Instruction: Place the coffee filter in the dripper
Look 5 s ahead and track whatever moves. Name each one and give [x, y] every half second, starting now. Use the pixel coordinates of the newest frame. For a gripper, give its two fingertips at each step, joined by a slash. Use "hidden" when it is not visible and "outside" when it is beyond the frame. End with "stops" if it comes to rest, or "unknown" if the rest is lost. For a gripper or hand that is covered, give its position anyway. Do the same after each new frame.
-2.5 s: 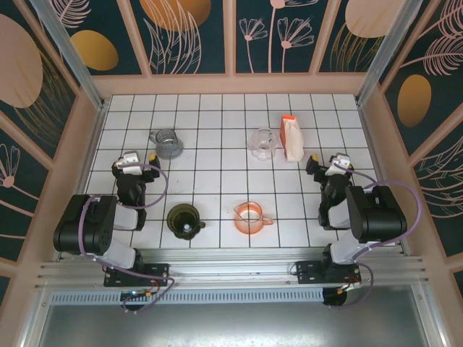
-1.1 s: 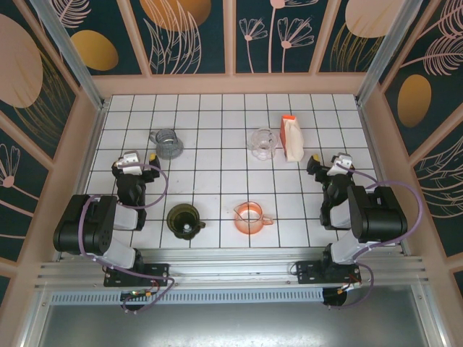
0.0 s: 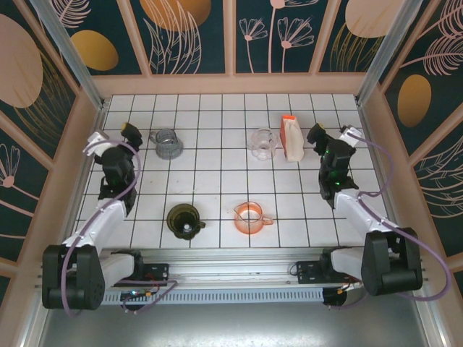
orange glass carafe: [250, 218] [250, 218] [250, 218] [249, 218] [248, 218] [247, 218] [242, 217] [237, 219] [235, 216] [241, 203] [241, 196]
robot's left gripper: [106, 143]/[125, 126] [113, 142]/[126, 124] [138, 159]/[150, 145] [146, 168]/[159, 153] stops
robot's right gripper: [321, 126]/[343, 140] [295, 138]/[313, 148] [260, 185]/[274, 185] [260, 211]/[272, 210] [264, 216]/[274, 215] [261, 218]/[269, 217] [254, 220]/[263, 218] [248, 225]/[259, 222] [245, 222]/[252, 220] [246, 215]/[252, 213] [247, 200]/[253, 198]

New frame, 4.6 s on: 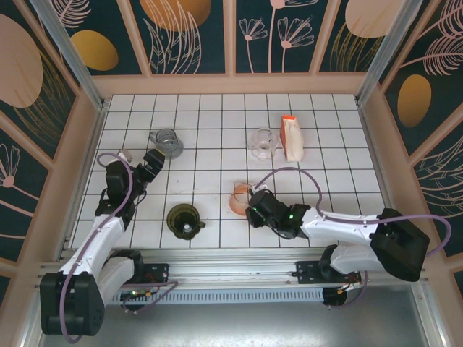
orange glass carafe: [242, 200] [241, 195] [240, 190] [240, 186] stops
dark green dripper: [184, 221] [184, 221] [184, 221] [184, 221] [184, 221] [184, 221] [184, 221] [185, 220] [185, 218] [185, 216] [195, 200]
robot's right gripper: [250, 211]/[256, 209] [245, 198]/[250, 196] [242, 198]/[251, 194] [242, 195]/[256, 188] [219, 206]/[231, 196] [208, 221]/[215, 210] [202, 231]/[207, 220] [197, 227]/[201, 218] [197, 225]/[198, 222] [198, 224]/[199, 221] [207, 208]/[209, 205]

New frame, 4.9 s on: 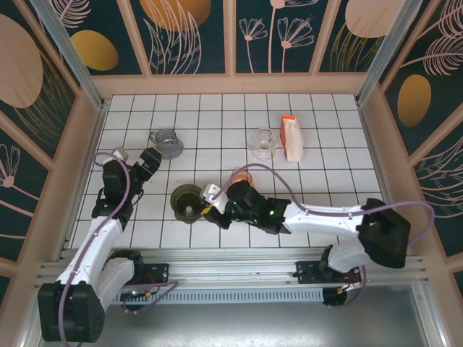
dark green dripper: [188, 203] [223, 186] [237, 168] [239, 170] [240, 171] stops
robot's left gripper: [142, 168]/[155, 152] [147, 165]/[159, 150] [161, 166]/[174, 152] stops
robot's right gripper: [203, 211]/[204, 208] [233, 197]/[235, 194] [246, 180]/[249, 178] [247, 180]/[250, 178] [247, 183]/[250, 181] [248, 184]/[251, 183] [246, 188]/[251, 186] [245, 188]/[256, 183] [247, 187]/[258, 182] stops

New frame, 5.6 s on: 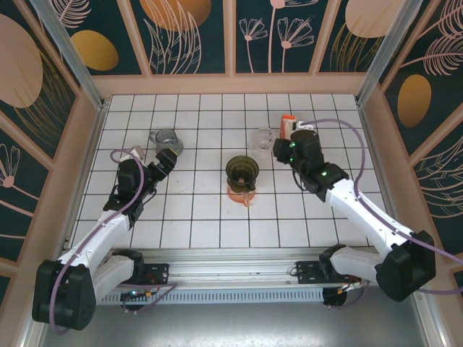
robot's right gripper: [278, 142]/[288, 144] [282, 130]/[291, 134] [289, 123]/[292, 125] [290, 122]/[293, 124] [290, 123]/[293, 125] [290, 122]/[292, 124] [290, 124]/[294, 128] [291, 126]/[293, 130] [291, 126]/[294, 130] [293, 130]/[293, 131] [296, 128]/[296, 128]

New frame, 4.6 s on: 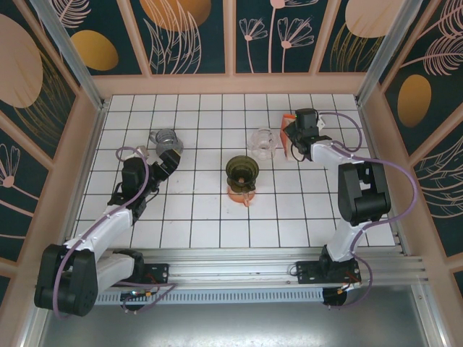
white paper coffee filter: [294, 140] [295, 140] [299, 144] [296, 147] [267, 150] [257, 156] [249, 162] [242, 165] stops
robot's left gripper: [163, 167]/[176, 154] [163, 167]/[176, 153] [163, 166]/[176, 153] [165, 162]/[178, 150] [174, 159]/[188, 149] [177, 160]/[191, 151] [177, 160]/[191, 151] [177, 160]/[191, 151] [179, 160]/[193, 152] [195, 152]/[213, 149] [205, 161]/[223, 159]
robot's right gripper: [294, 130]/[294, 131] [295, 127]/[296, 128] [306, 137]/[306, 138] [288, 131]/[288, 131] [248, 141]/[248, 141] [242, 153]/[242, 153] [233, 163]/[233, 163] [225, 167]/[229, 167] [220, 159]/[231, 158] [256, 155]/[270, 156] [255, 161]/[267, 163]

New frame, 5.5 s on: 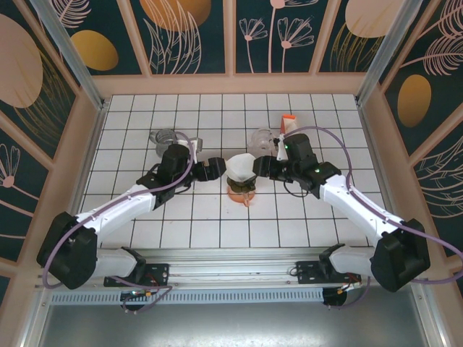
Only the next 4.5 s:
robot's right gripper: [254, 167]/[266, 169] [255, 171]/[266, 173] [253, 170]/[265, 172] [247, 172]/[259, 173] [247, 177]/[259, 177] [248, 177]/[260, 177] [247, 178]/[260, 178] [247, 174]/[260, 175] [246, 177]/[258, 178] [248, 169]/[261, 169]

